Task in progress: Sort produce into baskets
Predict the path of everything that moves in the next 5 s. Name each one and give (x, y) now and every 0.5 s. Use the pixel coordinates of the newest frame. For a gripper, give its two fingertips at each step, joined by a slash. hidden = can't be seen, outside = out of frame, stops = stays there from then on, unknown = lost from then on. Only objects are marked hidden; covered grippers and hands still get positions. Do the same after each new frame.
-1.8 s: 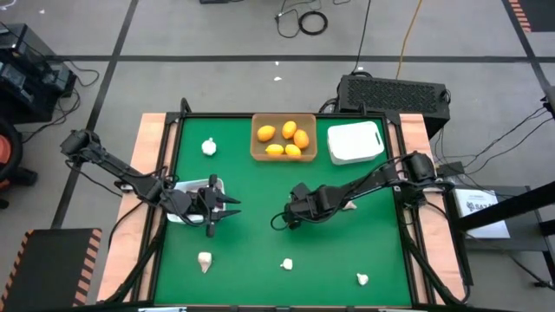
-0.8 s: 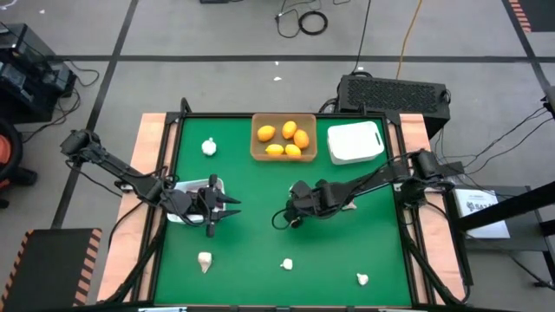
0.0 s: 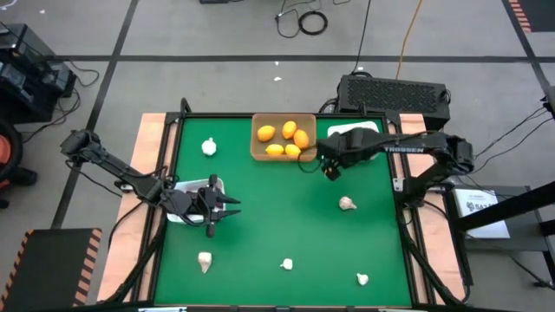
robot's left gripper: (241, 204)/(241, 212) (241, 198)/(242, 206) (241, 200)/(242, 208) (241, 201)/(242, 209) (241, 201)/(242, 209) (235, 227)/(233, 234) (215, 218)/(216, 225) (210, 207)/(211, 214) (211, 205)/(212, 212) stops
robot's right gripper: (344, 159)/(344, 158) (352, 140)/(352, 139) (356, 136)/(360, 134) (349, 143)/(356, 138) (315, 188)/(320, 181) (285, 245)/(285, 234) (242, 262)/(241, 250) (209, 267)/(207, 245) stops

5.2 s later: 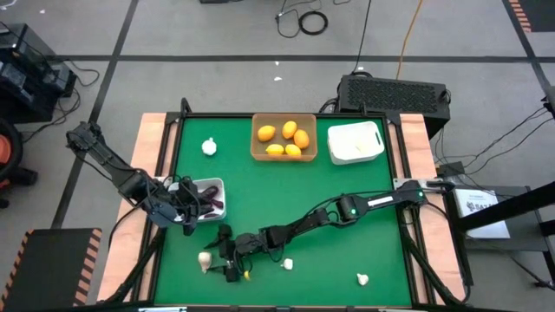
large pointed garlic bulb: (205, 261) (207, 259) (209, 256) (211, 255) hidden hidden hidden hidden (343, 143) (347, 150) (353, 152)
robot's right gripper: (205, 268)/(203, 248) (205, 264)/(204, 251) (206, 262)/(205, 252) (225, 248)/(223, 239) (258, 213)/(256, 204) (287, 169)/(287, 160) (321, 127)/(325, 120) (351, 135)/(356, 130) (357, 135)/(364, 128) (355, 136)/(364, 126) (327, 125)/(337, 117)

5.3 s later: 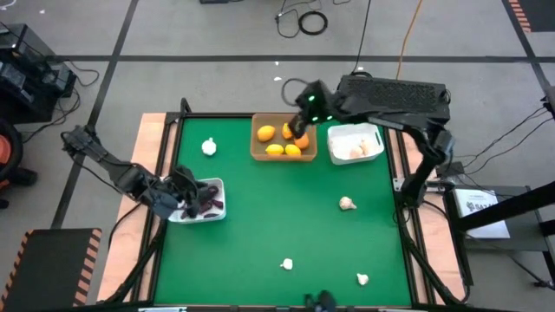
robot's left gripper: (210, 186)/(212, 192) (196, 172)/(200, 177) (197, 174)/(200, 178) (196, 173)/(200, 178) (197, 173)/(201, 178) (197, 174)/(201, 179) (197, 174)/(201, 179) (197, 174)/(201, 178) (192, 165)/(197, 169) (199, 149)/(205, 153) (206, 145)/(211, 148)
robot's right gripper: (290, 123)/(299, 115) (240, 140)/(248, 132) (213, 141)/(222, 135) (209, 140)/(217, 134) (205, 148)/(211, 142) (209, 140)/(214, 135) (210, 141)/(211, 139) (211, 139)/(211, 139) (209, 129)/(209, 129) (241, 112)/(241, 112) (259, 123)/(259, 123)

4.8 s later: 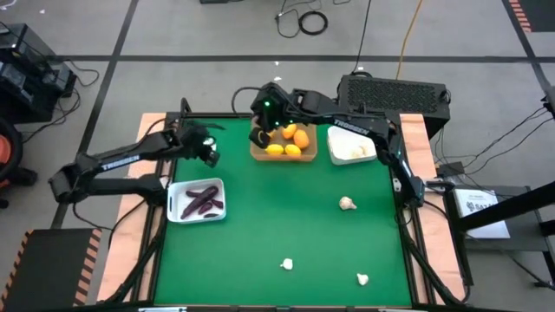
round white garlic bulb: (209, 147) hidden hidden hidden hidden (227, 165) (231, 168) (232, 168) (232, 168) (241, 166) (254, 163)
robot's left gripper: (207, 147)/(212, 150) (206, 142)/(211, 146) (208, 141)/(213, 145) (210, 142)/(210, 142) (216, 149)/(216, 149) (223, 160)/(223, 160) (227, 164)/(227, 164) (229, 162)/(229, 162) (229, 162)/(229, 162) (228, 164)/(228, 166) (223, 159)/(224, 163)
robot's right gripper: (256, 120)/(256, 120) (258, 124)/(258, 124) (258, 124)/(258, 124) (257, 123)/(257, 123) (236, 146)/(236, 146) (226, 158)/(226, 155) (222, 160)/(222, 151) (222, 159)/(222, 153) (224, 158)/(224, 155) (225, 157)/(225, 157) (241, 155)/(241, 155)

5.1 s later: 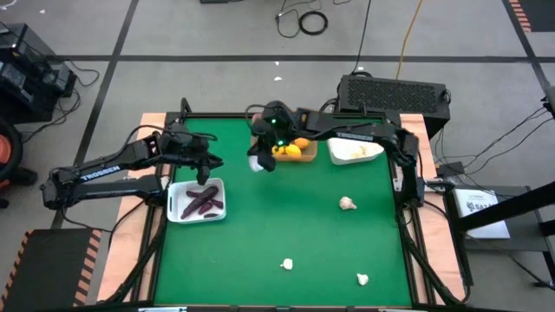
round white garlic bulb: (256, 163) hidden hidden (345, 143) (343, 148) stops
robot's left gripper: (222, 160)/(223, 164) (224, 177)/(225, 180) (236, 195)/(235, 200) (235, 200)/(234, 204) (235, 200)/(234, 204) (235, 200)/(234, 204) (235, 200)/(234, 204) (235, 200)/(234, 204) (236, 193)/(235, 197) stops
robot's right gripper: (246, 154)/(246, 154) (286, 149)/(286, 149) (319, 136)/(319, 136) (339, 123)/(339, 123) (343, 129)/(343, 129) (346, 135)/(351, 132) (336, 168)/(340, 165) (342, 225)/(347, 222) (357, 266)/(362, 263) (360, 279)/(368, 273) (360, 285)/(373, 274)

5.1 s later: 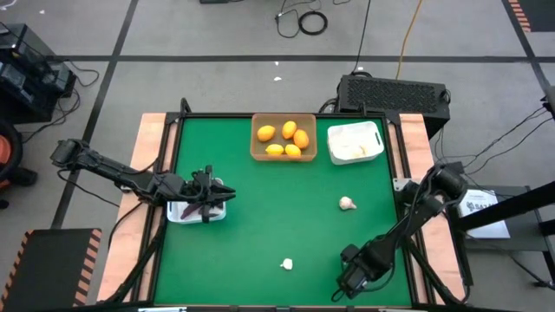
robot's left gripper: (236, 192)/(235, 196) (235, 191)/(236, 195) (237, 187)/(238, 192) (239, 186)/(241, 190) (246, 183)/(247, 187) stops
robot's right gripper: (359, 286)/(371, 275) (360, 284)/(368, 276) (352, 274)/(356, 268) (326, 209)/(330, 204) (331, 160)/(336, 156) (353, 138)/(359, 135) (358, 135)/(367, 131) (351, 144)/(362, 139) (334, 168)/(344, 161) (306, 220)/(308, 207) (297, 259)/(293, 245)

